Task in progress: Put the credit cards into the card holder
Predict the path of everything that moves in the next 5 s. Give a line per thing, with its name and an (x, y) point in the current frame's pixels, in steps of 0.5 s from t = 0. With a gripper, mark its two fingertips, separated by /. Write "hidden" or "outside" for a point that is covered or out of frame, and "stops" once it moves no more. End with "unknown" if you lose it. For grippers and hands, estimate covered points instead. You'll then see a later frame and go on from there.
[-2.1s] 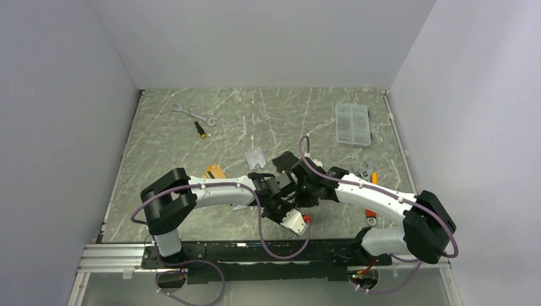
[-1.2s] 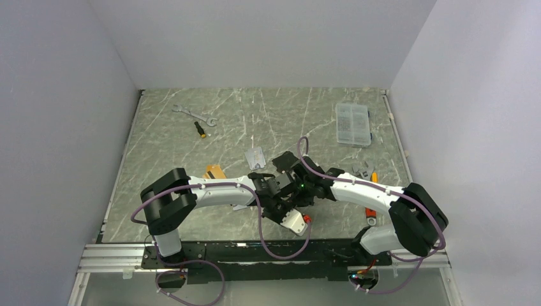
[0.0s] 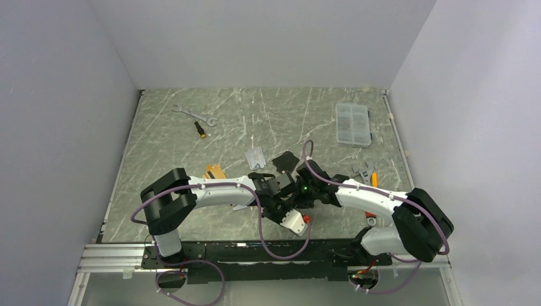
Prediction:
robot's left gripper: (281, 218)/(279, 221) (280, 217)/(278, 220) (279, 216)/(277, 219) (272, 193)/(269, 200) (248, 155)/(247, 178) (208, 129)/(219, 152) (194, 126)/(210, 146) (190, 134)/(207, 153) (189, 140)/(206, 159) (229, 163)/(234, 188) (263, 194)/(255, 218)
robot's right gripper: (289, 206)/(289, 206) (288, 209)/(288, 209) (287, 210)/(287, 210) (286, 211)/(286, 211) (288, 214)/(288, 214) (288, 210)/(290, 211) (283, 196)/(292, 197) (298, 207)/(312, 208) (295, 213)/(312, 214) (298, 212)/(304, 212) (303, 210)/(304, 210)

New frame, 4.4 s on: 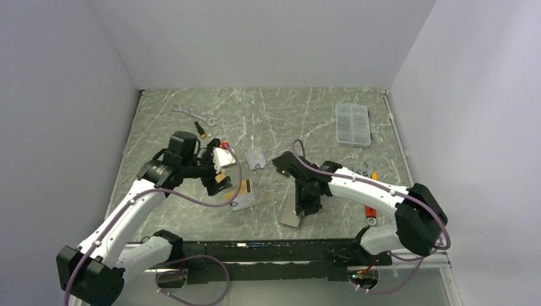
robot's left gripper: (225, 160)/(232, 185) (260, 191)/(253, 215) (278, 216)/(271, 227) (285, 223)/(279, 232) (288, 222)/(282, 230) stops
robot's right gripper: (298, 213)/(305, 213) (302, 210)/(303, 210) (309, 209)/(309, 210) (306, 208)/(319, 210) (303, 209)/(312, 210) (308, 208)/(308, 208) (301, 210)/(301, 210) stops

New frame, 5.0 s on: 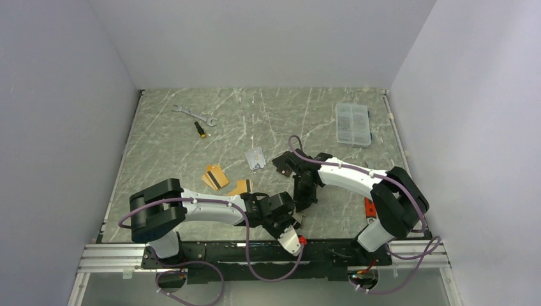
grey card holder: (294, 212) (294, 212) (294, 212) (294, 212) (294, 212) (294, 212) (293, 212) (292, 212) (292, 212) (289, 210) (283, 201)
robot's left gripper: (289, 222)/(283, 229) (289, 222)/(283, 229) (288, 222)/(283, 229) (288, 222)/(282, 229) (288, 222)/(282, 229) (280, 214)/(274, 222) (271, 201)/(266, 210) (239, 189)/(236, 201) (197, 168)/(203, 193) (163, 138)/(181, 158) (157, 139)/(178, 157)
robot's right gripper: (298, 209)/(298, 209) (298, 209)/(298, 209) (298, 209)/(298, 209) (297, 209)/(298, 209) (298, 212)/(299, 212) (298, 213)/(299, 213) (298, 213)/(299, 213) (298, 214)/(298, 214) (298, 214)/(299, 214) (289, 210)/(297, 210) (267, 177)/(284, 176)

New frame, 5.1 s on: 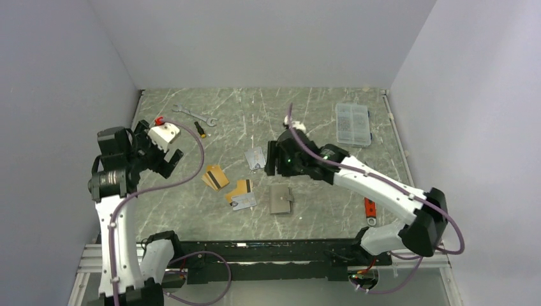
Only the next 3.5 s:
robot's left gripper: (157, 139)/(178, 157) (176, 150)/(195, 161) (188, 158)/(205, 166) (179, 152)/(199, 161) (175, 131)/(193, 136) (190, 145)/(208, 156) (180, 149)/(201, 158) (176, 143)/(199, 150)
robot's right gripper: (267, 168)/(286, 168) (330, 148)/(353, 158) (357, 158)/(380, 169) (353, 152)/(375, 160) (352, 148)/(375, 155) stops

